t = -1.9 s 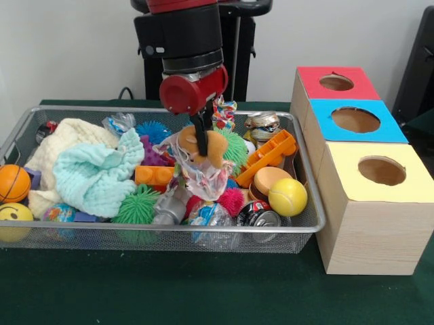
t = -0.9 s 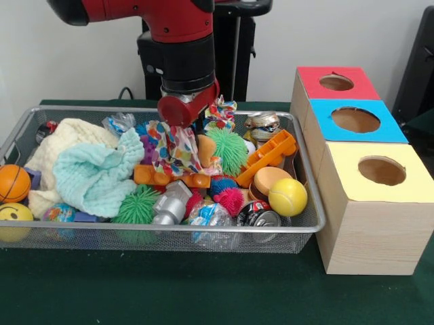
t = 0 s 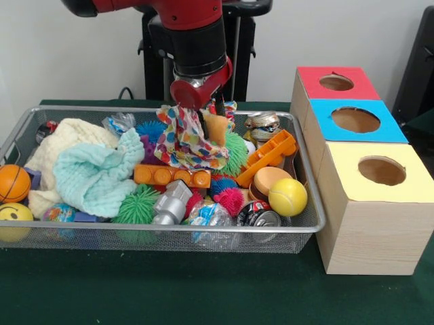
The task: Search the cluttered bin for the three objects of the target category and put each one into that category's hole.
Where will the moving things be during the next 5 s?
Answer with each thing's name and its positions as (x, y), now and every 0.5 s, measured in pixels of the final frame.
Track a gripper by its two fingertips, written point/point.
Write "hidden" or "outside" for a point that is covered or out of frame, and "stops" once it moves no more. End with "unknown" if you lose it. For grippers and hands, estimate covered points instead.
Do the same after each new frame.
tan plush animal: (210, 129) (196, 130) (193, 131) (193, 131) (193, 131) (193, 131) (193, 131) (193, 131) (193, 131) hidden hidden
large polka-dot wrapping paper: (189, 139) (183, 139) (182, 139) (182, 139) (182, 139) (182, 139) (182, 139) (182, 139) (182, 140) (181, 139) (174, 136)
gripper: (220, 124)/(209, 138) (224, 93)/(212, 107) (217, 94)/(217, 94) (214, 95)/(214, 95) (192, 100)/(192, 100) (168, 101)/(164, 105) (158, 98)/(144, 109) (173, 117)/(157, 129) (208, 136)/(191, 149) (226, 138)/(212, 151) (209, 124)/(196, 137)

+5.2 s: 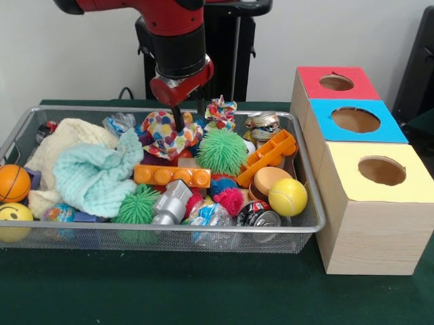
large polka-dot wrapping paper: (170, 135) (168, 134) (168, 135) (171, 138) (165, 142) (163, 140) (147, 121) (116, 97) (92, 111) (92, 137) (91, 151)
gripper: (201, 119)/(187, 132) (188, 115)/(173, 127) (186, 117)/(171, 129) (176, 135)/(161, 146) (166, 155)/(165, 155) (167, 153)/(167, 153) (149, 126)/(149, 126) (118, 87)/(118, 87) (88, 98)/(88, 98) (80, 130)/(80, 130) (90, 143)/(90, 143)

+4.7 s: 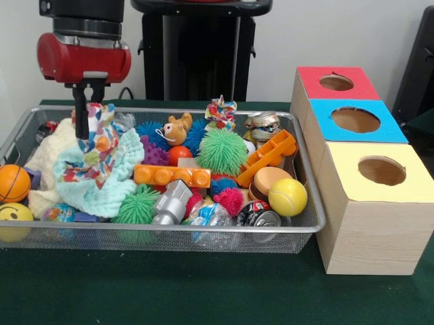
large polka-dot wrapping paper: (92, 147) (92, 157) (106, 237) (118, 289) (119, 292) stops
gripper: (87, 137)/(87, 137) (89, 145)/(89, 145) (79, 141)/(51, 145) (86, 126)/(59, 129) (136, 109)/(113, 115) (168, 111)/(150, 120) (184, 110)/(169, 120) (183, 108)/(168, 118) (182, 109)/(167, 119) (179, 119)/(163, 128) (178, 123)/(163, 132)

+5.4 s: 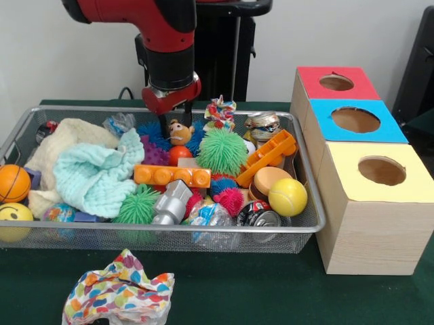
tan plush animal: (180, 133) (184, 136) (183, 136) (181, 131) (174, 108) (175, 98) (216, 83) (267, 68) (309, 59) (333, 63) (337, 76)
large blue spiky ball: (155, 137) (157, 137) (157, 137) (155, 137) (157, 135) (158, 133) (175, 129) (199, 123) (228, 119) (251, 125) (256, 127)
small crumpled colourful paper: (221, 114) (221, 114) (221, 114) (223, 114) (220, 114) (220, 114) (222, 115) (227, 117) (234, 117) stops
crumpled clear and blue plastic: (119, 125) (122, 126) (122, 126) (122, 126) (124, 127) (128, 134) stops
gripper: (184, 130)/(169, 139) (183, 139)/(175, 143) (178, 140)/(177, 141) (176, 132)/(175, 132) (168, 109)/(167, 110) (170, 99)/(169, 100) (204, 87)/(203, 88) (259, 70)/(257, 71) (309, 61)/(308, 62) (332, 64)/(331, 65) (329, 81)/(328, 82)

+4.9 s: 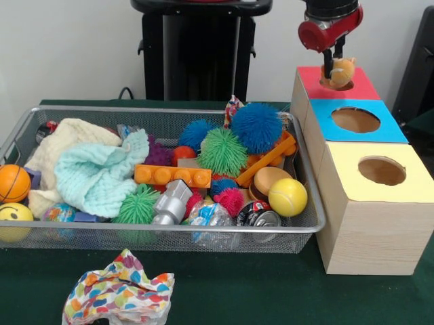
tan plush animal: (338, 73) (337, 81) (345, 83) (350, 82) (348, 83) (344, 83) (343, 83) (340, 82) (334, 88) stops
large blue spiky ball: (256, 127) (257, 128) (258, 127) (259, 126) (259, 126) (259, 126) (259, 126) (259, 126) (265, 124) stops
gripper: (333, 72)/(332, 73) (329, 86)/(328, 87) (337, 86)/(336, 87) (346, 84)/(345, 84) (342, 84)/(340, 85) (335, 87)/(334, 87) (334, 87)/(333, 88) (334, 87)/(332, 87) (324, 92)/(322, 92) (324, 93)/(322, 94) (328, 93)/(322, 96)

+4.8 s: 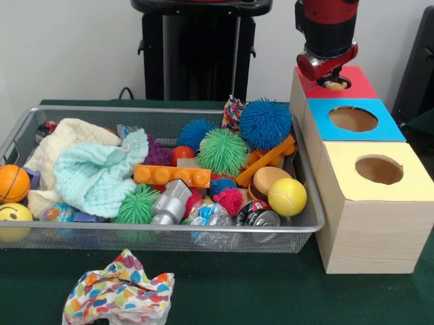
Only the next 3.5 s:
large blue spiky ball: (265, 124) (264, 127) (263, 128) (258, 134) (253, 137) stops
gripper: (326, 93)/(323, 95) (329, 93)/(323, 97) (329, 93)/(323, 96) (334, 87)/(328, 91) (349, 63)/(338, 71) (352, 60)/(338, 70) (340, 61)/(326, 70) (324, 55)/(308, 62)

